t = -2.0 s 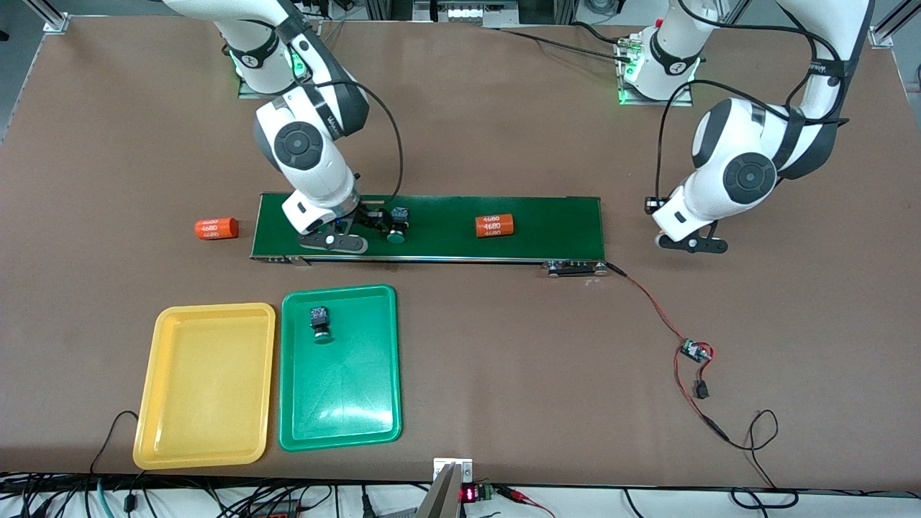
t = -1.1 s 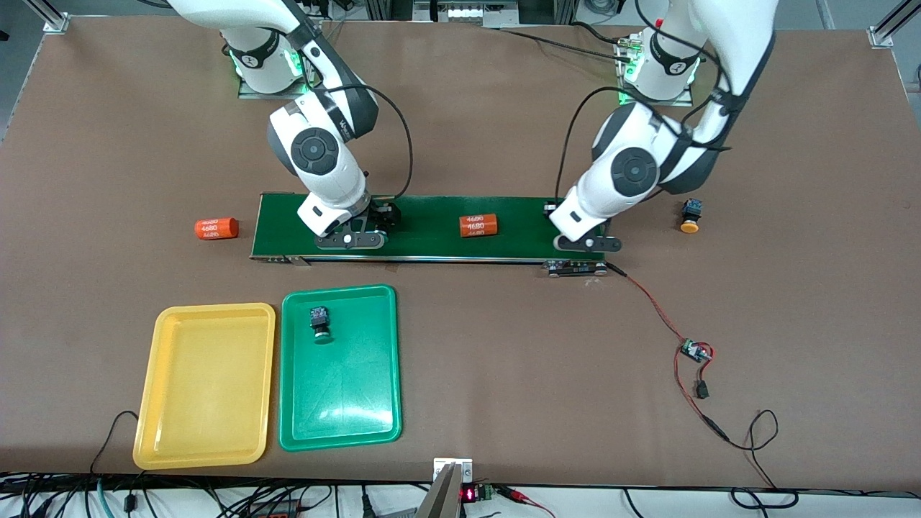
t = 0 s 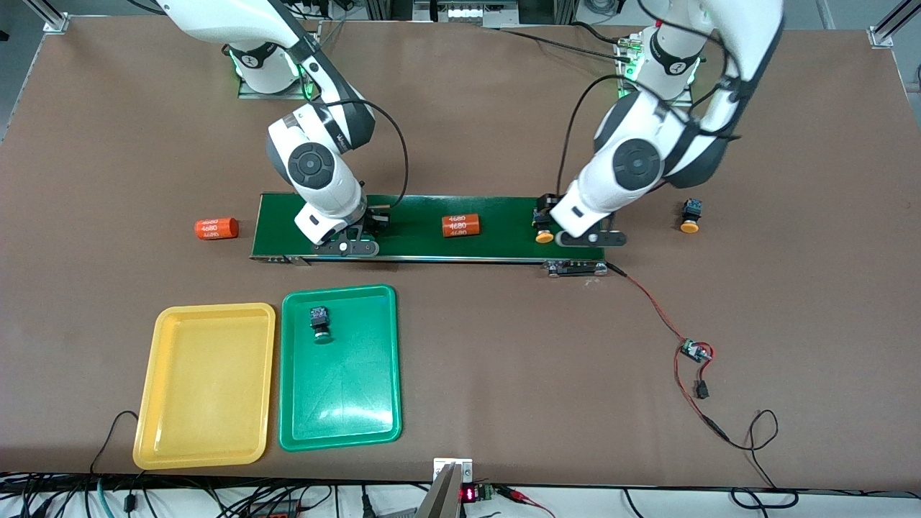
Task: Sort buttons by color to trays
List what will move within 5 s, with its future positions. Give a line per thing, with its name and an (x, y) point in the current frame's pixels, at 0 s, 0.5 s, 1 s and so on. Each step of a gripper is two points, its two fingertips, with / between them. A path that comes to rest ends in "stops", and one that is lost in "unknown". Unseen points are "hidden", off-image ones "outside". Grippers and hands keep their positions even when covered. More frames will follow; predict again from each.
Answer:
orange cylinder: (460, 226) (452, 225) (444, 224) (435, 224) (427, 224) (419, 224) (410, 224) (401, 224) (392, 224) (384, 224) (375, 224)
yellow push button: (544, 226) (535, 225) (526, 224) (518, 224) (510, 224) (501, 224) (493, 224) (485, 224) (476, 224) (466, 224) (458, 224)
yellow push button: (691, 216) hidden hidden (691, 216) (691, 216) hidden (691, 213) (677, 217) (607, 220) hidden hidden
robot's left gripper: (549, 210)/(588, 210) (633, 215)/(675, 208) (686, 213)/(728, 211) (688, 216)/(726, 218) (671, 212)/(706, 216) (675, 213)/(695, 215) (685, 208)/(701, 209) (672, 211)/(689, 214) (602, 210)/(620, 212) (558, 220)/(575, 221) (553, 218)/(571, 218)
robot's right gripper: (359, 234)/(373, 234) (338, 267)/(354, 267) (323, 306)/(339, 305) (336, 332)/(350, 330) (333, 338)/(354, 334) (329, 338)/(363, 332) (308, 327)/(348, 321) (265, 294)/(307, 290) (235, 245)/(280, 243) (262, 214)/(306, 215) (287, 209)/(329, 211)

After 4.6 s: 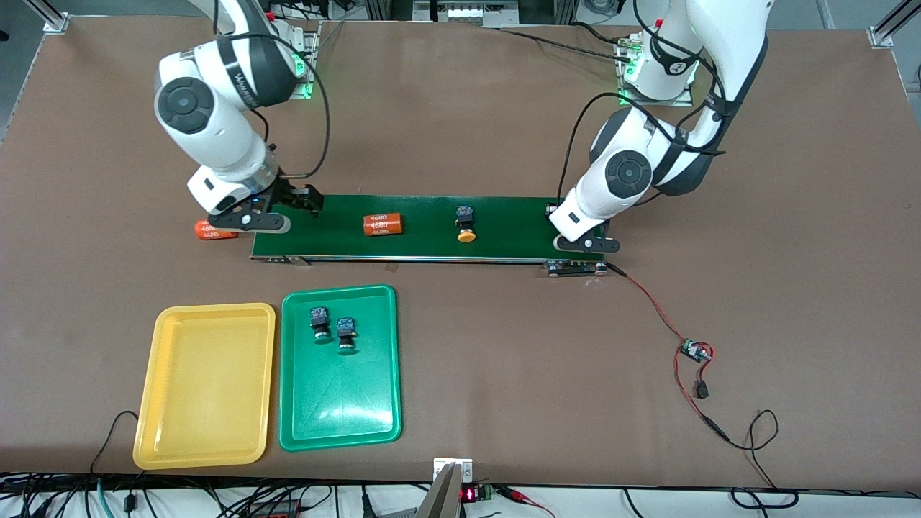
orange cylinder: (383, 224) (374, 224) (365, 224) (357, 224) (348, 224) (339, 224) (330, 224) (321, 224) (312, 224) (303, 224) (295, 224)
yellow push button: (465, 224) (457, 224) (448, 224) (439, 224) (431, 224) (423, 223) (414, 223) (404, 223) (396, 223) hidden hidden
yellow push button: hidden hidden (550, 223) (545, 223) (536, 223) (528, 223) (519, 223) (510, 223) (501, 223) (493, 223) (485, 223)
robot's left gripper: (557, 219)/(574, 221) (553, 218)/(571, 218) (549, 216)/(588, 217) (609, 192)/(656, 190) (705, 182)/(760, 182) (777, 186)/(837, 185) (783, 181)/(845, 180) (783, 178)/(845, 177) stops
robot's right gripper: (269, 213)/(312, 215) (288, 209)/(330, 212) (289, 210)/(330, 212) (289, 210)/(330, 212) (291, 209)/(332, 213) (321, 207)/(362, 211) (347, 208)/(386, 211) (358, 208)/(397, 212) (358, 211)/(396, 215) (359, 219)/(398, 222) (361, 226)/(393, 228)

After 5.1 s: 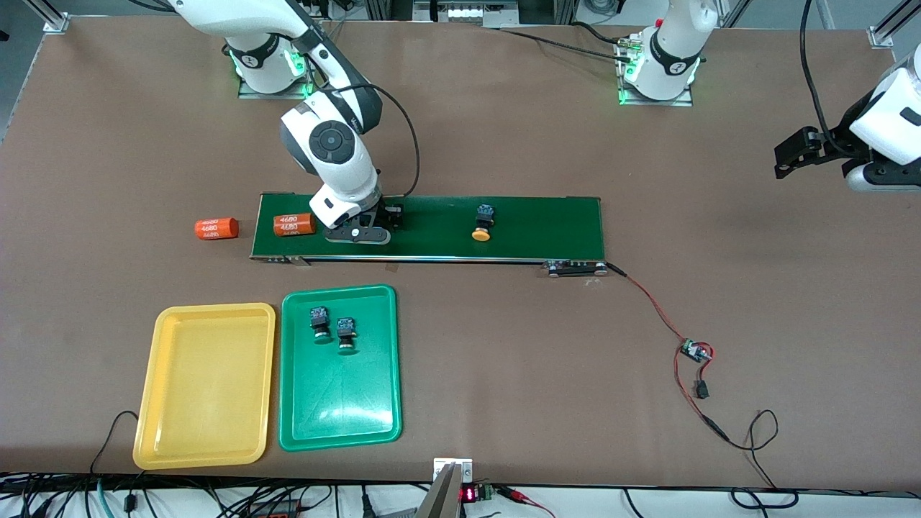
orange cylinder: (294, 224) (286, 224) (278, 224) (270, 225) (261, 229) (249, 238) (214, 266) stops
yellow push button: hidden hidden (294, 272) (225, 293) (187, 321) (185, 340) (200, 342) stops
yellow push button: (484, 223) (475, 223) (466, 223) (458, 222) (449, 222) (441, 222) (433, 222) (425, 222) (416, 222) (408, 222) (400, 222)
robot's right gripper: (362, 227)/(391, 228) (363, 232)/(380, 233) (311, 262)/(329, 264) (212, 298)/(231, 300) (168, 326)/(188, 327) (176, 344)/(194, 346) (172, 344)/(205, 346) (163, 331)/(206, 334) (203, 275)/(247, 282) (266, 214)/(309, 221) (307, 192)/(348, 198)

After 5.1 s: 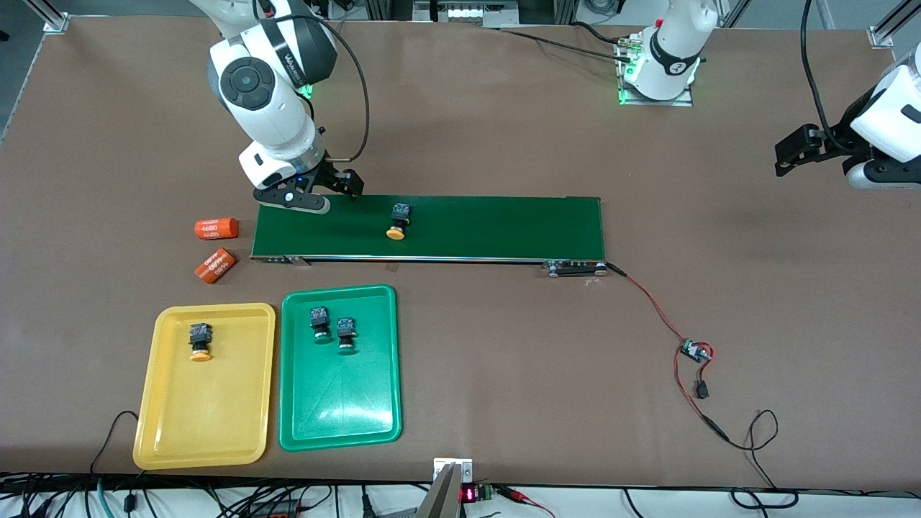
yellow push button: (399, 222) (390, 222) (382, 222) (374, 222) (365, 222) (356, 222) hidden (304, 255) (260, 281) (238, 309) (230, 322)
robot's right gripper: (310, 192)/(351, 199) (322, 191)/(360, 200) (333, 190)/(370, 200) (334, 198)/(373, 203) (339, 205)/(377, 209) (331, 218)/(367, 222) (337, 224)/(353, 225) (317, 243)/(334, 244) (244, 283)/(263, 283) (230, 313)/(249, 313) (222, 325)/(240, 326)

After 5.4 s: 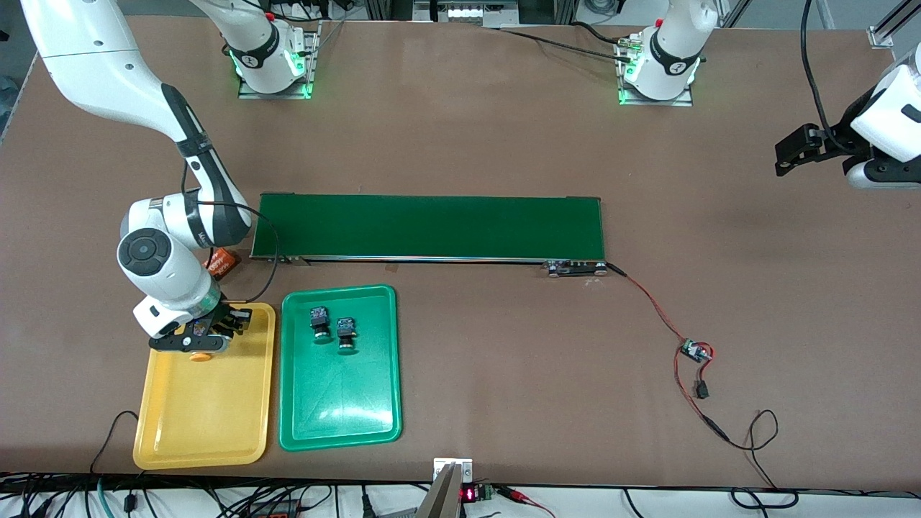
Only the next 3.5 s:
robot's right gripper: (221, 331)/(239, 331) (217, 330)/(246, 331) (191, 324)/(235, 326) (140, 264)/(192, 273) (86, 176)/(143, 189) (62, 163)/(119, 173) (36, 164)/(90, 171) (57, 162)/(112, 165)

